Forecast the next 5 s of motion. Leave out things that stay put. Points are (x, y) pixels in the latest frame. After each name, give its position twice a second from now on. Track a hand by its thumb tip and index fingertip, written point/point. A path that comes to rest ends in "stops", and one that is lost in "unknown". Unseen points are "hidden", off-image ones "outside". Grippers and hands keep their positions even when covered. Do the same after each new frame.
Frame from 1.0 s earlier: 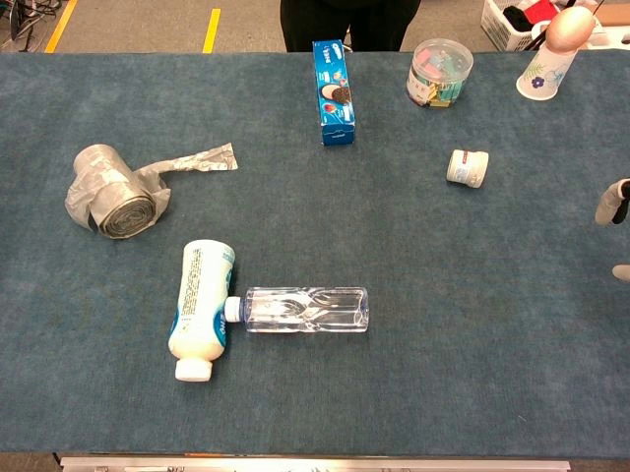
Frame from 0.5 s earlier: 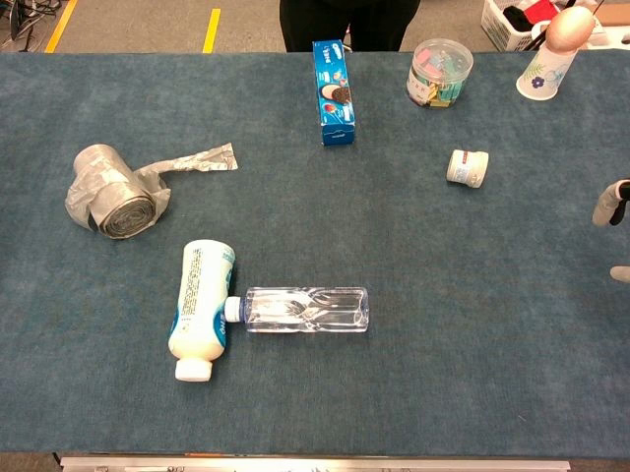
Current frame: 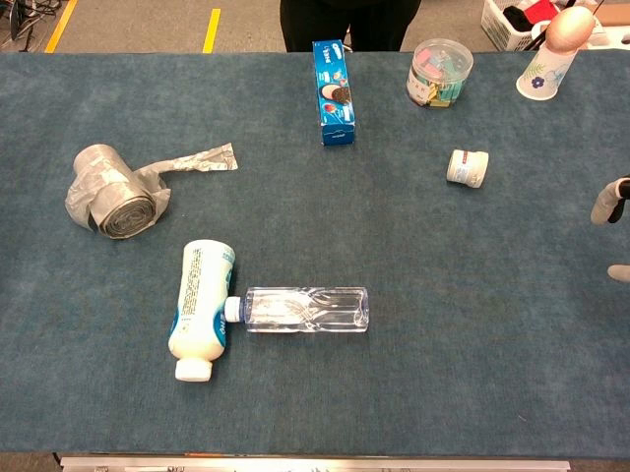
left robot hand: outside (5, 229)/(26, 197) (28, 219)/(51, 180) (42, 197)/(79, 171) (44, 186)/(89, 169) (55, 190)/(98, 171) (62, 205)/(105, 185) (68, 214)/(112, 194) (77, 210)/(121, 191) (74, 215)/(118, 195) (55, 179)/(101, 150)

